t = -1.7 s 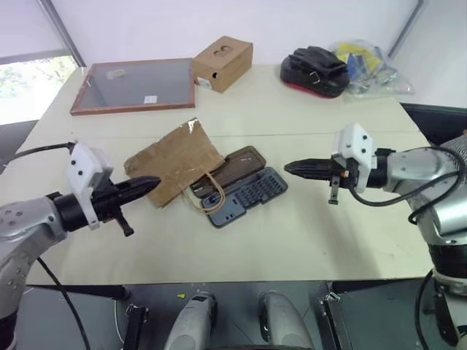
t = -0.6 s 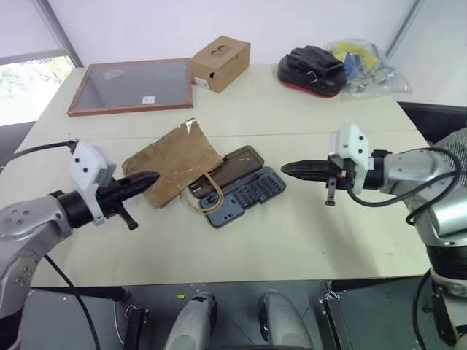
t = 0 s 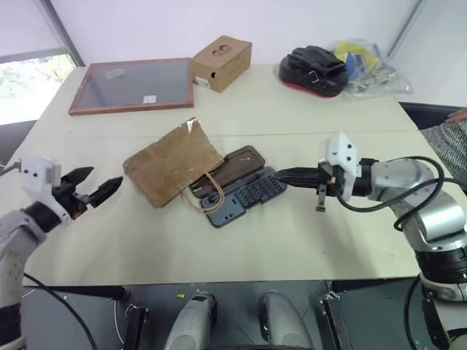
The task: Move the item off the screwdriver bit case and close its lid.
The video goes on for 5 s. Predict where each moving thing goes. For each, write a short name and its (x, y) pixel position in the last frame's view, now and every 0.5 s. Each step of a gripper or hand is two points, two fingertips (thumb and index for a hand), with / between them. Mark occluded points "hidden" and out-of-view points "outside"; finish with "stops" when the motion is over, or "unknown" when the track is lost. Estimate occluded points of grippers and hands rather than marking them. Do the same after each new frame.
brown paper bag: (174, 164) (174, 163) (174, 163) (134, 148) (65, 148) (44, 174) stops
left gripper: (94, 168)/(123, 177) (124, 169)/(139, 176) (155, 170)/(155, 175) (121, 161)/(121, 164) (58, 162)/(61, 165) (53, 181)/(67, 183) (122, 172)/(143, 184) (177, 168)/(202, 188) (174, 177)/(196, 199) stops
right gripper: (274, 174)/(274, 176) (273, 174)/(273, 176) (273, 174)/(273, 176) (271, 174)/(271, 177) (267, 176)/(267, 179) (265, 176)/(265, 179) (267, 172)/(267, 175) (266, 162)/(265, 165) (249, 131)/(244, 147) (242, 137)/(241, 150) (238, 145)/(239, 153)
human hand: (455, 120)/(445, 121) (458, 120)/(448, 121) (460, 119)/(450, 122) outside outside outside outside (429, 111)/(407, 101) (416, 104)/(401, 100) (437, 112)/(423, 111) (454, 119)/(440, 119)

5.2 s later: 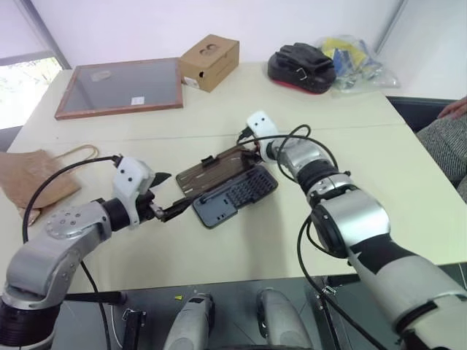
screwdriver bit case with translucent lid: (227, 186) (232, 187) (245, 190) (242, 197) (240, 209) (240, 216) (242, 213) (244, 210) stops
left gripper: (171, 174)/(194, 198) (171, 172)/(194, 194) (169, 168)/(193, 190) (173, 164)/(196, 186) (175, 163)/(197, 186) (175, 163)/(198, 187) (176, 163)/(199, 187) (177, 163)/(200, 187) (197, 181)/(216, 209) (208, 205)/(222, 236) (213, 212)/(222, 236)
right gripper: (240, 148)/(240, 155) (242, 152)/(242, 157) (266, 157)/(274, 166) (264, 157)/(272, 172) (261, 163)/(269, 179) (261, 169)/(267, 183) (264, 172)/(266, 182) (267, 176)/(265, 182) (277, 129)/(260, 144) (274, 117)/(254, 134) (276, 118)/(255, 136)
human hand: (452, 118)/(438, 118) (456, 118)/(442, 120) (460, 120)/(448, 122) (455, 118)/(442, 119) (453, 117)/(439, 117) (452, 117)/(439, 118) (450, 116)/(438, 118) (448, 115)/(437, 119) (450, 105)/(441, 103) (431, 106)/(424, 100) outside

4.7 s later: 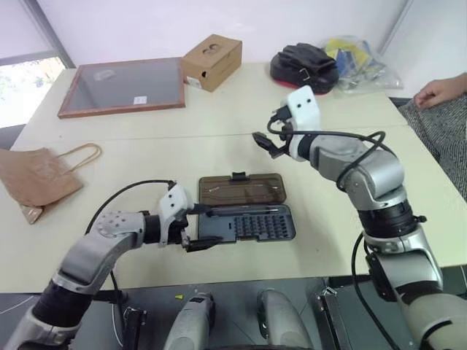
screwdriver bit case with translucent lid: (244, 209) (244, 209) (244, 209) (244, 209) (244, 209) (243, 209) (239, 211) (234, 212) stops
left gripper: (212, 208)/(223, 238) (215, 214)/(222, 234) (218, 221)/(220, 229) (220, 223)/(220, 226) (220, 222)/(220, 224) (218, 221)/(218, 224) (217, 209)/(217, 211) (216, 196)/(216, 198) (206, 171)/(206, 173) (185, 163)/(186, 166) (199, 179)/(197, 183)
right gripper: (273, 116)/(252, 133) (278, 119)/(257, 138) (282, 123)/(262, 142) (280, 134)/(263, 156) (259, 160)/(253, 182) (255, 166)/(253, 179) (251, 168)/(251, 177) (247, 170)/(248, 175) (245, 170)/(245, 173) (244, 168)/(244, 173) (251, 160)/(250, 178)

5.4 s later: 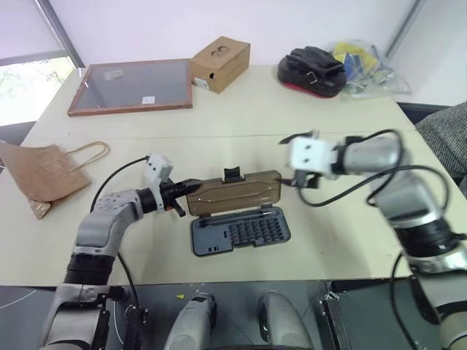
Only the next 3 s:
screwdriver bit case with translucent lid: (238, 213) (240, 220) (241, 226) stops
left gripper: (202, 182)/(201, 184) (206, 185)/(206, 188) (210, 189)/(210, 192) (221, 189)/(221, 192) (238, 189)/(238, 191) (245, 199)/(244, 201) (247, 206)/(246, 209)
right gripper: (279, 143)/(277, 179) (290, 175)/(289, 205) (301, 207)/(301, 230) (296, 242)/(296, 249) (252, 273)/(252, 276) (243, 254)/(244, 258) (241, 247)/(242, 251)

